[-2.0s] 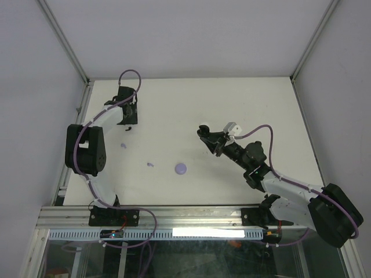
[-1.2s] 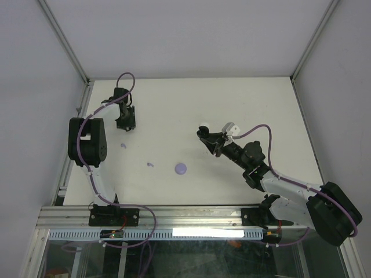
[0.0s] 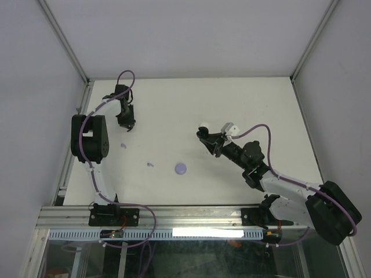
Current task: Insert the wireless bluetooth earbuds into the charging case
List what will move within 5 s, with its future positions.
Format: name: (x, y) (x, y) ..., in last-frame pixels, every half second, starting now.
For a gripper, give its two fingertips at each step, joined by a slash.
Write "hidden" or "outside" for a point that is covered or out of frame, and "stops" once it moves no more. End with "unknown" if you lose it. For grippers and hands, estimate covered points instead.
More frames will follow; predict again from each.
black earbud: (129, 129) (131, 131) (149, 115) (173, 120) (192, 119) hidden hidden hidden hidden hidden hidden
black charging case: (202, 132) (202, 133) (200, 129) (198, 126) (197, 123) (198, 121) stops
robot's left gripper: (129, 128)/(132, 127) (132, 128)/(134, 128) (148, 112)/(150, 112) (173, 116)/(175, 115) (191, 116)/(193, 116) (197, 118)/(199, 118) (199, 118)/(201, 118) (197, 117)/(199, 117) (197, 118)/(199, 118) (196, 119)/(198, 119) (195, 120)/(197, 120)
robot's right gripper: (201, 137)/(203, 134) (201, 138)/(203, 135) (198, 135)/(201, 132) (196, 132)/(199, 128) (194, 129)/(197, 125) (195, 126)/(198, 122) stops

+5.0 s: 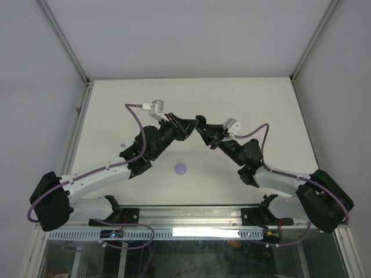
black charging case: (200, 121) (201, 122) (201, 121) (201, 121) (201, 120) (199, 122) (196, 127) (192, 131) (191, 131) (188, 135) (196, 135)
robot's left gripper: (195, 120)/(197, 120) (194, 121)/(197, 121) (192, 122)/(197, 121) (196, 126)/(201, 126) (199, 124)/(204, 125) (199, 124)/(206, 127) (180, 112)/(191, 117) (188, 125)/(195, 129) (192, 127)/(196, 131) (189, 126)/(193, 131) (160, 120)/(173, 124)
robot's right gripper: (197, 126)/(200, 123) (197, 126)/(200, 123) (198, 126)/(201, 123) (198, 125)/(201, 122) (198, 125)/(201, 122) (197, 126)/(200, 123) (192, 134)/(194, 130) (191, 136)/(193, 132) (189, 137)/(189, 134) (187, 139)/(187, 136) (195, 135)/(197, 134)

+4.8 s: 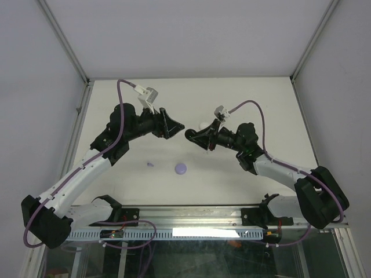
black charging case: (190, 134) (207, 135) (214, 130) (216, 127) stops
purple charging case: (181, 169) (181, 169) (181, 169) (181, 169) (181, 169) (181, 169) hidden hidden hidden hidden (177, 162)
robot's left gripper: (174, 121)/(184, 125) (139, 121)/(159, 124) (128, 126)/(148, 126) (129, 127)/(148, 127) (131, 128)/(149, 128) (132, 128)/(150, 128) (134, 130)/(152, 130) (137, 131)/(153, 131) (149, 139)/(162, 139) (164, 151)/(172, 151) (175, 157)/(181, 158)
robot's right gripper: (190, 137)/(192, 135) (209, 137)/(212, 136) (214, 131)/(217, 132) (213, 127)/(219, 129) (217, 132)/(228, 135) (191, 153)/(203, 148) (178, 175)/(189, 164) (178, 175)/(186, 165) (181, 173)/(186, 165) (181, 168)/(184, 159) (180, 166)/(182, 156)

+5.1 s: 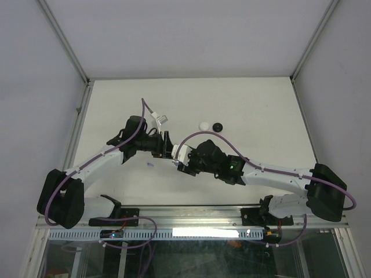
purple charging case: (177, 162) (177, 160) (176, 153) (176, 140) (181, 139) (183, 140) (184, 141) (183, 143) stops
robot's left gripper: (177, 157)/(181, 157) (179, 157)/(182, 157) (179, 154)/(181, 154) (177, 135)/(178, 137) (183, 136)/(184, 139) (186, 138)/(187, 141) stops
robot's right gripper: (180, 166)/(182, 156) (178, 165)/(181, 155) (179, 163)/(183, 149) (183, 157)/(188, 143) (179, 151)/(181, 141) (179, 146)/(179, 141) (179, 148)/(179, 144) stops

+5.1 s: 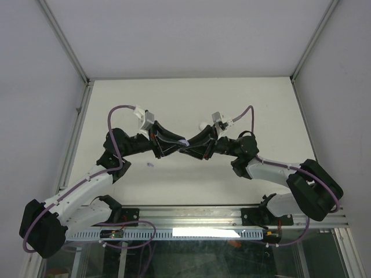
purple charging case: (183, 144) (184, 145) (185, 146) (187, 146) (191, 145) (196, 145) stops
robot's left gripper: (185, 139)/(186, 143) (182, 136)/(185, 147) (181, 135)/(184, 143) (179, 130)/(185, 140) (168, 128)/(179, 134) (150, 155)/(162, 151) (148, 163)/(157, 159) (146, 165)/(154, 161) (146, 164)/(152, 162) (148, 164)/(152, 162) (151, 162)/(151, 162)
robot's right gripper: (180, 148)/(180, 145) (181, 149)/(181, 145) (182, 149)/(182, 146) (184, 153)/(184, 149) (191, 149)/(192, 145) (195, 149)/(197, 146) stops

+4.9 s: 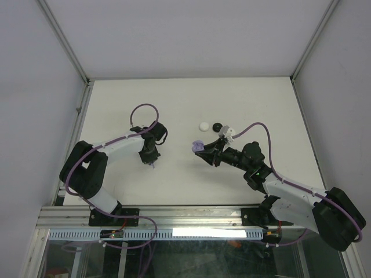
purple charging case: (198, 147) (197, 147) (196, 146) (200, 141) (207, 136) (230, 137) (241, 138) (242, 138) (242, 138) (238, 139) (229, 139)
purple earbud: (152, 165) (158, 152) (166, 137) (184, 148) (202, 165) (203, 166) hidden hidden hidden hidden hidden
robot's left gripper: (151, 163)/(151, 162) (153, 146)/(156, 145) (164, 132)/(166, 131) (169, 126)/(174, 127) (179, 144)/(188, 147) (197, 151)/(205, 157) (201, 158)/(208, 163) (201, 160)/(206, 164) (202, 162)/(206, 166) (202, 162)/(204, 164) (190, 150)/(192, 151)
robot's right gripper: (196, 151)/(197, 148) (196, 151)/(197, 148) (193, 151)/(195, 148) (190, 146)/(192, 143) (204, 139)/(206, 137) (229, 137)/(232, 137) (237, 141)/(241, 140) (237, 141)/(241, 141) (237, 141)/(241, 141) (236, 141)/(240, 141) (223, 142)/(226, 141)

